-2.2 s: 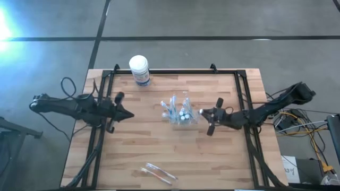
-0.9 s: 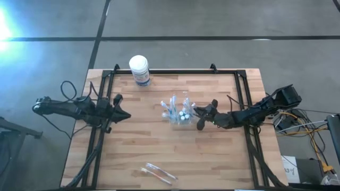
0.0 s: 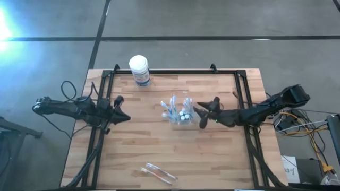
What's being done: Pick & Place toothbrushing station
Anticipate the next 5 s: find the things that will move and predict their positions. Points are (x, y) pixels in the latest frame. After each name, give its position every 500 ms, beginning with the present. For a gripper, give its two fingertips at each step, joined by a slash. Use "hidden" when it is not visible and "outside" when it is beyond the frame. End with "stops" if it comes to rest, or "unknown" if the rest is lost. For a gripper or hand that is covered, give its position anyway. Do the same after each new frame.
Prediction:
wrapped purple and white toothbrush: (161, 171) (161, 171) (161, 171) (161, 171) (161, 171) (162, 171) (162, 170) (162, 166) (163, 156) (169, 156) (183, 135)
robot's right gripper: (193, 108)/(197, 104) (183, 129)/(185, 121) (164, 161)/(166, 152) (158, 174)/(161, 166) (159, 174)/(162, 167) (161, 174)/(163, 167) (162, 171)/(164, 165) (163, 166)/(163, 165) (163, 156)/(163, 156) (171, 153)/(171, 152) (179, 136)/(179, 135)

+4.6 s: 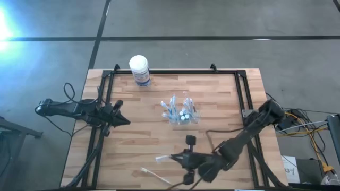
wrapped purple and white toothbrush: (171, 157) (186, 130) (190, 119) (193, 110) stops
robot's left gripper: (131, 123)/(131, 124) (132, 122)/(131, 123) (133, 119)/(132, 120) (133, 119)/(132, 120) (133, 118)/(132, 119) (133, 119)/(132, 119) (133, 118)/(132, 119) (133, 118)/(132, 119) (133, 119)/(132, 120) (133, 116)/(133, 117) (134, 116)/(133, 116)
robot's right gripper: (171, 155)/(171, 155) (183, 130)/(183, 130) (194, 113)/(194, 113) (192, 107)/(192, 107) (190, 109)/(191, 108) (192, 111)/(192, 110) (192, 112)/(193, 110) (192, 115)/(194, 111) (195, 119)/(197, 113) (187, 131)/(187, 129) (165, 162)/(165, 161)

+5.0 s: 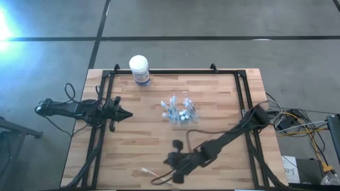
wrapped orange and white toothbrush: (156, 176) (156, 176) (156, 176) (157, 176) (158, 168) (158, 161) (160, 147) (157, 143) (162, 137) (169, 130) (177, 123)
robot's left gripper: (134, 116)/(133, 116) (134, 116)/(134, 116) (133, 117)/(133, 117) (133, 117)/(133, 117) (133, 117)/(133, 117) (133, 117)/(133, 117) (133, 116)/(133, 117) (133, 117)/(133, 117) (133, 117)/(133, 117) (141, 117)/(141, 117) (151, 114)/(151, 115)
robot's right gripper: (165, 162)/(165, 161) (155, 177)/(156, 176) (157, 181)/(160, 172) (160, 180)/(162, 170) (161, 170)/(162, 162) (163, 158)/(162, 152) (163, 151)/(163, 151) (158, 145)/(158, 144) (175, 128)/(175, 127) (185, 123)/(185, 123) (180, 120)/(180, 120)

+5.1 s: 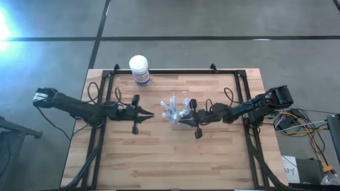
wrapped orange and white toothbrush: (178, 121) (177, 120) (176, 119) (175, 119) (175, 119) (171, 117) (152, 115) (134, 113) (129, 115) stops
robot's left gripper: (153, 113)/(153, 115) (168, 108)/(168, 118) (177, 113)/(176, 124) (177, 114)/(177, 122) (178, 116)/(178, 118) (172, 114)/(172, 115) (145, 110)/(145, 111) (130, 111)/(130, 112) (131, 113)/(130, 114) (133, 117)/(133, 118) (129, 116)/(129, 117)
robot's right gripper: (179, 120)/(179, 120) (176, 120)/(176, 120) (176, 118)/(176, 118) (176, 118)/(176, 118) (176, 118)/(176, 118) (176, 120)/(176, 117) (179, 120)/(179, 117) (194, 119)/(194, 119) (206, 117)/(206, 117) (207, 115)/(207, 115) (211, 113)/(211, 113)

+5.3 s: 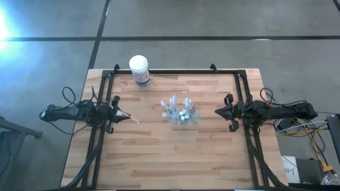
wrapped orange and white toothbrush: (129, 117) (129, 117) (126, 117) (140, 117) (158, 117) (172, 116) stops
robot's left gripper: (130, 116)/(129, 117) (130, 116)/(129, 117) (129, 118)/(129, 119) (140, 121)/(140, 122) (163, 122)/(162, 123) (175, 113)/(175, 114) (176, 112)/(176, 113) (177, 114)/(177, 115) (177, 115)/(177, 117) (176, 114)/(176, 119) (170, 108)/(171, 114)

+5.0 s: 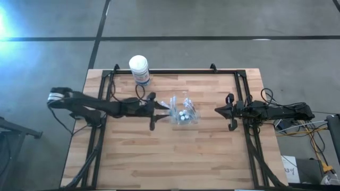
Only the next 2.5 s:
robot's left gripper: (170, 108)/(171, 114) (150, 108)/(150, 113) (134, 108)/(134, 108) (131, 108)/(131, 108) (132, 108)/(132, 108) (130, 110)/(130, 110)

